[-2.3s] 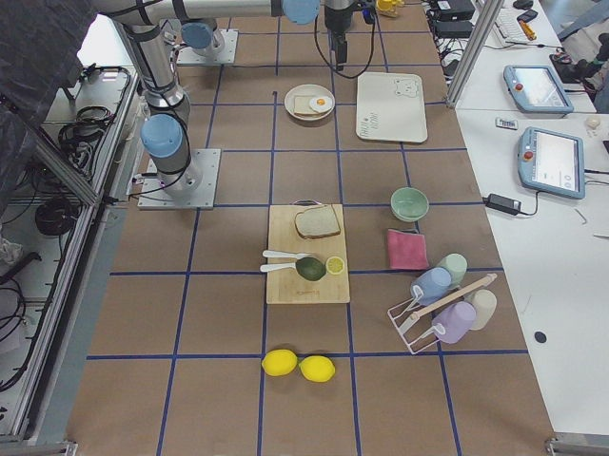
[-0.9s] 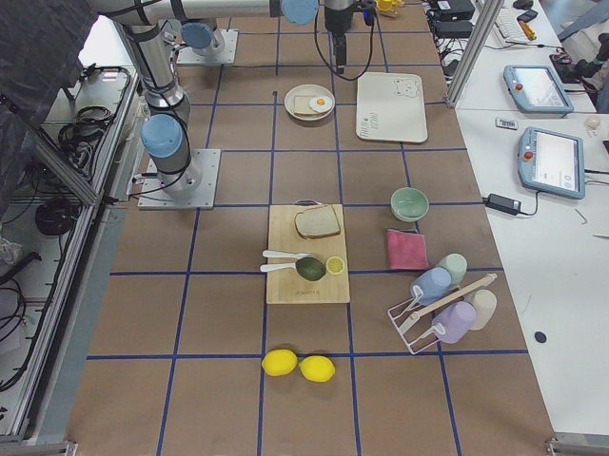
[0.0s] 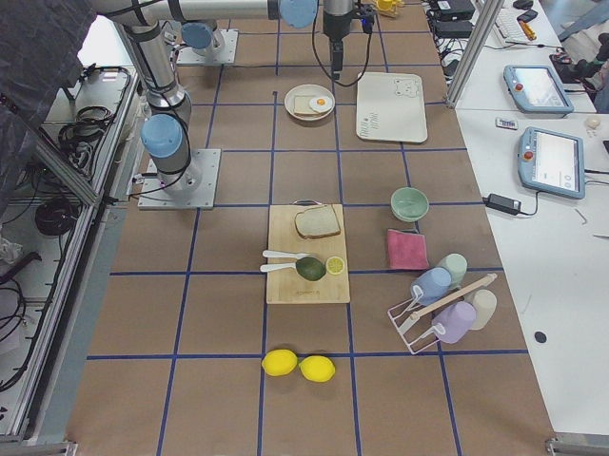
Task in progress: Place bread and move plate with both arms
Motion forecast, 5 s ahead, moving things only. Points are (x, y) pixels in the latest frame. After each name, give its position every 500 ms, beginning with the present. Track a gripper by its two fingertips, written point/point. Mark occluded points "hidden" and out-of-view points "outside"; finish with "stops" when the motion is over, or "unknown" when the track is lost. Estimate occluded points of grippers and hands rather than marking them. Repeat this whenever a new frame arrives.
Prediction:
top bread slice: (317, 222) (317, 222) (317, 222) (317, 222) (317, 222) (317, 222) (317, 222) (317, 222) (317, 222) (329, 198) (343, 170)
robot's right gripper: (334, 62)/(336, 80) (329, 89)/(332, 104) (325, 135)/(327, 151) (311, 183)/(314, 198) (307, 198)/(311, 209) (309, 205)/(314, 213) (303, 209)/(308, 217) (302, 213)/(305, 218) (304, 216)/(305, 217) (308, 215)/(309, 216) (327, 194)/(328, 194)

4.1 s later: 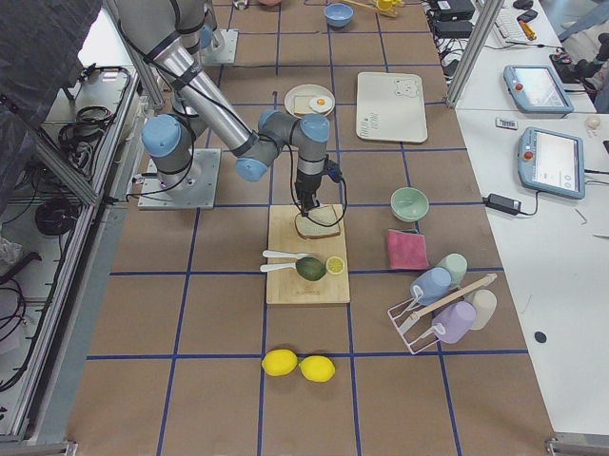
top bread slice: (317, 222) (331, 194) (344, 167) (355, 138) (336, 108) (326, 104) (315, 100) (311, 99) stops
robot's right gripper: (304, 216)/(305, 217) (309, 214)/(310, 215) (330, 188)/(331, 189) (343, 125)/(343, 125) (324, 97)/(324, 97) (308, 91)/(308, 92) (303, 91)/(303, 91) (301, 92)/(301, 93) (303, 88)/(303, 93) (316, 76)/(314, 91) (335, 64)/(337, 81)

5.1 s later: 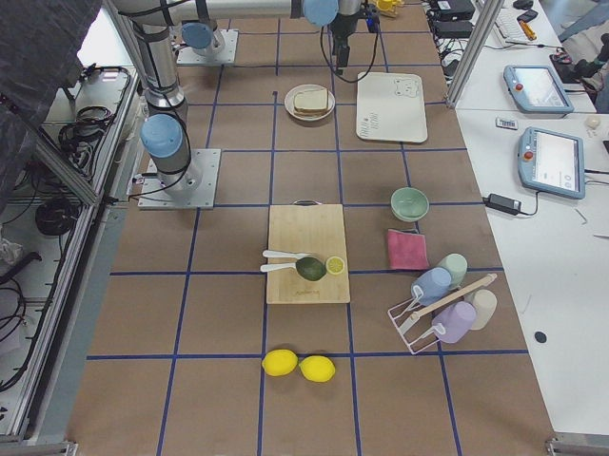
top bread slice: (310, 100) (310, 100) (310, 100) (310, 100) (310, 100) (310, 100) (315, 98) (325, 94) (338, 90) (356, 86) (375, 83)
round cream plate: (309, 103) (309, 103) (309, 103) (309, 103) (309, 103) (309, 103) (314, 101) (323, 96) (335, 92) (353, 87) (371, 85)
bread slice with fried egg: (311, 105) (311, 105) (311, 105) (311, 105) (311, 105) (311, 105) (315, 103) (324, 99) (337, 95) (356, 90) (374, 88)
robot's left gripper: outside/(323, 3) (320, 13)/(323, 22) (318, 37)/(320, 47) (317, 59)/(319, 70) (317, 73)/(318, 84) (316, 82)/(316, 89) (316, 86)/(316, 88) (324, 80)/(324, 80) (333, 70)/(333, 71) (349, 63)/(349, 64) (372, 67)/(372, 67)
robot's right gripper: (336, 58)/(339, 75) (345, 48)/(349, 66) (345, 52)/(351, 70) (348, 59)/(354, 78) (345, 56)/(351, 76) stops

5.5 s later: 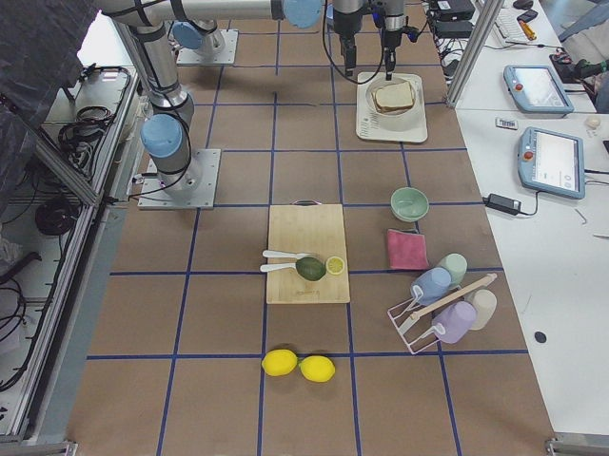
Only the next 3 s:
robot's left gripper: (389, 78)/(389, 78) (389, 81)/(390, 84) (386, 63)/(389, 70) (376, 27)/(380, 35) outside/(357, 7) outside/(332, 1) outside

